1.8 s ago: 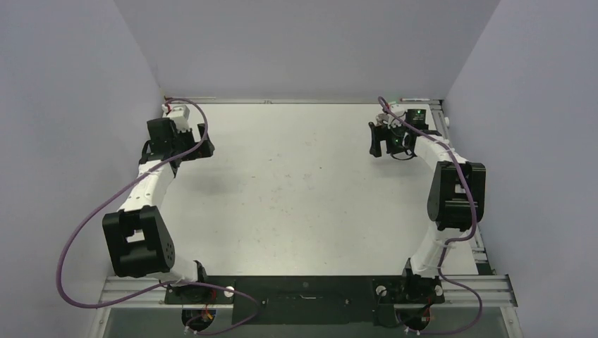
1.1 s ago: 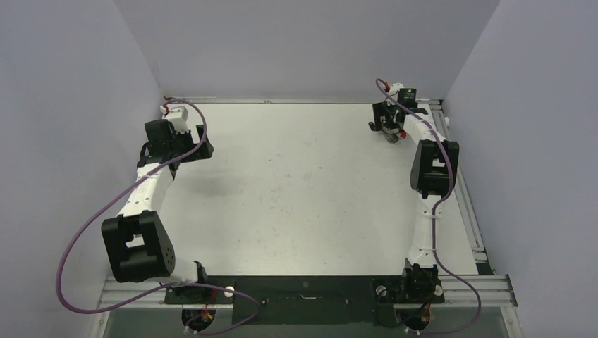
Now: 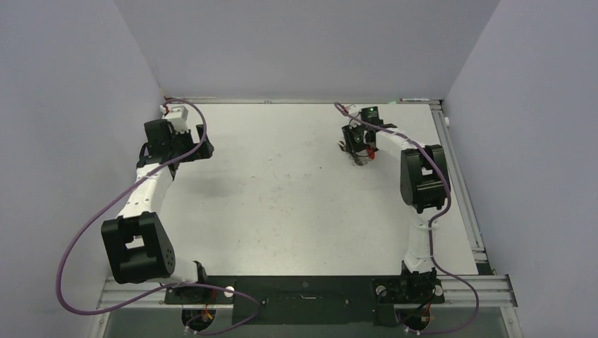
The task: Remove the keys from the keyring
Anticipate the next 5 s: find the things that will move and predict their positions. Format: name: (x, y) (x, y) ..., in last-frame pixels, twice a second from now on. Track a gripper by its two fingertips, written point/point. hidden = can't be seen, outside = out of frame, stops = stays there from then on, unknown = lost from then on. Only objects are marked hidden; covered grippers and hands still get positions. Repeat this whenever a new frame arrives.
metal keyring holder with red handle and keys: (362, 154) (311, 185) (299, 190) (298, 190) (300, 192) (299, 190) (297, 186) (297, 188) (293, 188) (297, 179) (302, 171)
robot's left gripper: (187, 150)/(212, 148) (197, 151)/(220, 149) (241, 163)/(260, 166) (274, 177)/(287, 183) (282, 186)/(287, 189) (283, 182)/(284, 183) (283, 175)/(284, 176) (283, 177)/(284, 178) (279, 174)/(280, 175) (279, 177)/(281, 178) (250, 151)/(262, 159)
robot's right gripper: (346, 151)/(352, 149) (287, 195)/(293, 188) (313, 171)/(325, 164) (322, 175)/(335, 169) (323, 173)/(336, 168) (315, 179)/(330, 176) (309, 181)/(320, 181) (297, 181)/(304, 180) (297, 180)/(299, 182) (297, 182)/(297, 182) (301, 168)/(303, 167)

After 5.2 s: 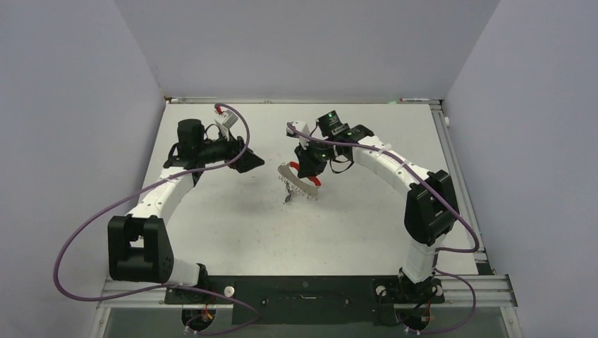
metal keyring holder with red handle and keys: (300, 180) (297, 189) (297, 193) (295, 192) (292, 191) (288, 182) (285, 171) (285, 168) (286, 165) (292, 147) (292, 140)
robot's left gripper: (253, 152)/(264, 161) (271, 161)/(274, 174) (280, 180)/(280, 185) (263, 176)/(266, 184) (274, 170)/(277, 181) (280, 183)/(280, 184) (275, 166)/(275, 167) (275, 164)/(276, 165) (276, 163)/(276, 163) (261, 144)/(267, 149) (262, 145)/(269, 153)
robot's right gripper: (299, 176)/(301, 174) (296, 186)/(296, 184) (295, 191)/(296, 188) (294, 189)/(295, 186) (289, 188)/(289, 186) (288, 185)/(288, 182) (293, 181)/(299, 168) (281, 175)/(283, 169) (281, 173)/(282, 171) (292, 148)/(293, 148) (293, 139)/(294, 138)

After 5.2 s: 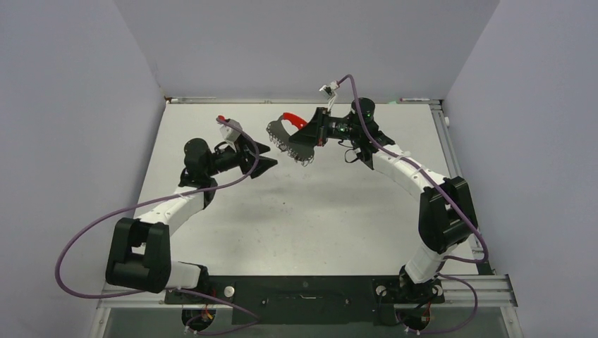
metal keyring holder with red handle and keys: (292, 137) (285, 139) (282, 140) (282, 140) (283, 139) (285, 138) (284, 146) (278, 162) (271, 177) (263, 192) (255, 207)
robot's left gripper: (270, 148)/(277, 159) (275, 150)/(278, 156) (273, 154)/(274, 155) (272, 153)/(273, 154) (271, 153)/(272, 154) (270, 153)/(270, 154) (271, 156)/(271, 157) (272, 153)/(273, 154) (268, 159)/(269, 160) (257, 172)/(256, 173) (258, 189)/(257, 191)
robot's right gripper: (289, 139)/(290, 139) (280, 143)/(281, 142) (280, 143)/(280, 142) (280, 143)/(280, 142) (280, 143)/(280, 142) (282, 139)/(283, 139) (285, 147)/(286, 147) (289, 163)/(291, 163) (294, 173)/(298, 170) (296, 172)/(302, 162) (294, 176)/(298, 166)

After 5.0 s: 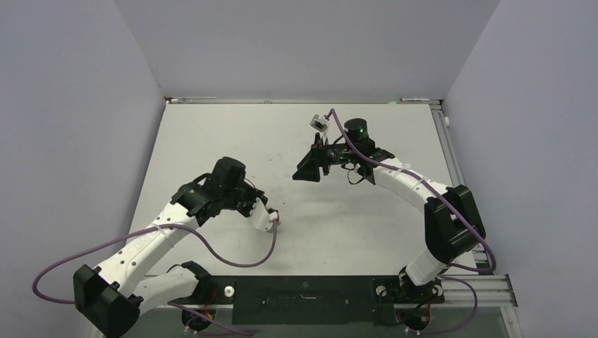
metal keyring holder with red handle and keys: (255, 207) (267, 194) (278, 189) (280, 208) (278, 213) (276, 217) (278, 213) stops
robot's left gripper: (259, 191)/(258, 193) (261, 206)/(260, 207) (267, 203)/(266, 205) (276, 204)/(276, 206) (278, 196)/(277, 197) (277, 197)/(276, 199) (276, 199)/(276, 201) stops
robot's right gripper: (293, 176)/(298, 167) (299, 181)/(303, 173) (306, 173)/(312, 167) (309, 186)/(313, 180) (301, 197)/(303, 188) (290, 203)/(291, 195) (291, 200)/(293, 191) (289, 201)/(291, 192) (289, 209)/(290, 201) (284, 207)/(285, 200) (282, 205)/(284, 198)

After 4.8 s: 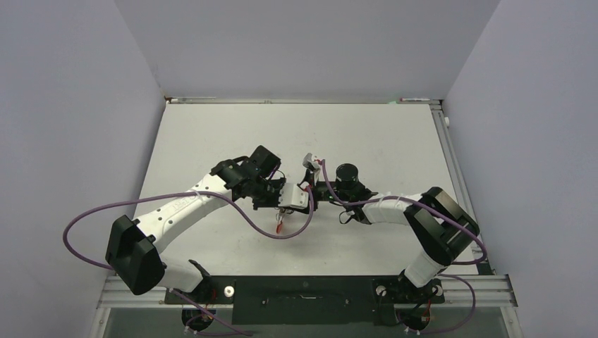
metal keyring holder with red handle and keys: (280, 215) (280, 215) (279, 211) (282, 207) (286, 203) (287, 202) (286, 204) (279, 200) (283, 208) (282, 222) (284, 221)
robot's left gripper: (275, 202)/(274, 204) (274, 202)/(274, 204) (272, 198)/(272, 200) (272, 196)/(272, 197) (270, 197)/(270, 198) (270, 196)/(270, 198) (271, 196)/(271, 198) (270, 184)/(270, 186) (270, 193)/(269, 194) (282, 209)/(282, 211) (292, 215)/(293, 216)
robot's right gripper: (283, 205)/(285, 198) (281, 206)/(283, 199) (280, 203)/(281, 201) (282, 198)/(282, 196) (284, 194)/(284, 192) (285, 191)/(285, 189) (285, 190)/(285, 188) (290, 204)/(290, 189) (287, 192)/(289, 180) (307, 183)/(312, 174) (323, 198)/(329, 192)

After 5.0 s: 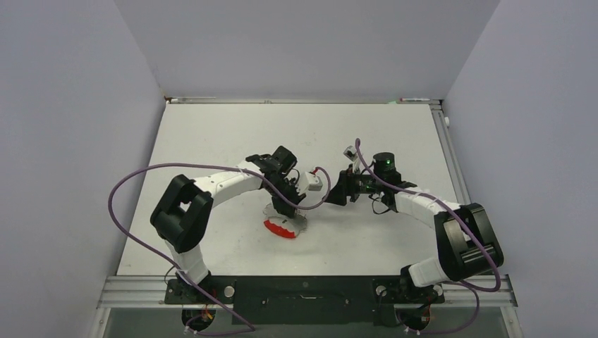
robot's right gripper: (322, 199)/(329, 193) (305, 210)/(314, 201) (303, 208)/(314, 200) (305, 208)/(311, 203) (306, 199)/(312, 193) (305, 200)/(310, 195) (301, 200)/(306, 193) (300, 204)/(302, 192) (296, 207)/(297, 194) (291, 211)/(291, 200) (288, 216)/(288, 204)

